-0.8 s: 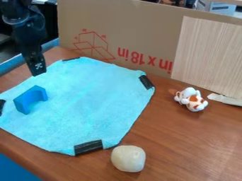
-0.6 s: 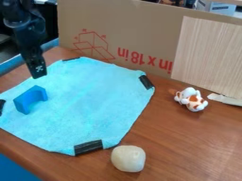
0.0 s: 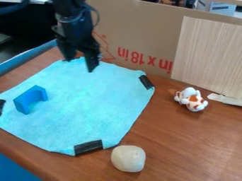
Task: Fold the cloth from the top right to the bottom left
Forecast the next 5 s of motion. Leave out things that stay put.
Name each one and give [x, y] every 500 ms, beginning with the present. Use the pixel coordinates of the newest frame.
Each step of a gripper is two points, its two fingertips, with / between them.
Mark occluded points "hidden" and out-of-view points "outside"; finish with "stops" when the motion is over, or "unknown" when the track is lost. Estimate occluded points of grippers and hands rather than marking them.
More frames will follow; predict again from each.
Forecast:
light blue cloth: [77, 103] [77, 103] [77, 103] [77, 103] [76, 103] [75, 104] [75, 104] [71, 105] [66, 106] [59, 106] [48, 107]
black robot gripper: [90, 72]/[69, 61] [127, 71]/[102, 67] [140, 73]/[115, 71] [153, 74]/[128, 75] [157, 77]/[136, 79] [150, 81]/[136, 82] [143, 85]/[136, 86] [121, 78]/[117, 78] [86, 75]/[82, 76] outside outside

